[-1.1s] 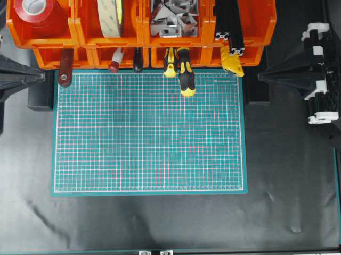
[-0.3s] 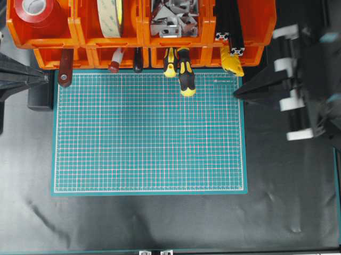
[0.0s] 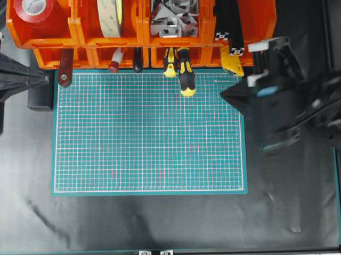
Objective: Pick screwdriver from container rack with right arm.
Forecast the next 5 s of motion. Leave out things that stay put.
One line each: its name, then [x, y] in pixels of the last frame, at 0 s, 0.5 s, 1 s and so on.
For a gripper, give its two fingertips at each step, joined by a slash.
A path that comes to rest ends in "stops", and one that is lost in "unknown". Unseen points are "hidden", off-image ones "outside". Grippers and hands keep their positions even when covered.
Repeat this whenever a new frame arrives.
large yellow and black screwdriver: [184, 55] [184, 55] [184, 55] [184, 55] [184, 55] [183, 54] [186, 53] [209, 79] [232, 105] [247, 132] [217, 150]
robot's left gripper: [51, 76]/[51, 81] [52, 76]/[51, 81] [53, 76]/[52, 81] [53, 77]/[53, 81] [51, 75]/[51, 80] [49, 76]/[49, 80] [48, 77]/[47, 81] [48, 80]/[47, 84] [45, 80]/[44, 84] [24, 73]/[24, 77] [22, 69]/[21, 73]
robot's right gripper: [224, 96]/[223, 90] [217, 91]/[218, 86] [211, 108]/[211, 92] [198, 109]/[193, 86] [187, 84]/[183, 57] [186, 81]/[183, 67] [191, 81]/[191, 67] [215, 95]/[215, 81] [245, 114]/[248, 102] [270, 168]/[276, 159] [242, 184]/[242, 176]

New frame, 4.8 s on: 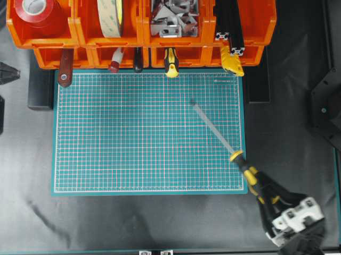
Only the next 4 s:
large yellow and black screwdriver: [234, 155] [188, 143] [161, 126] [156, 130] [159, 141] [157, 149] [151, 150] [147, 151] [147, 151]
robot's right gripper: [255, 186]/[258, 178] [213, 170]/[210, 159] [181, 149]/[177, 135] [173, 157]/[168, 143] [178, 178]/[168, 151] [173, 191]/[164, 159] [183, 179]/[182, 139] [231, 137]/[236, 93] [264, 115]/[269, 72]

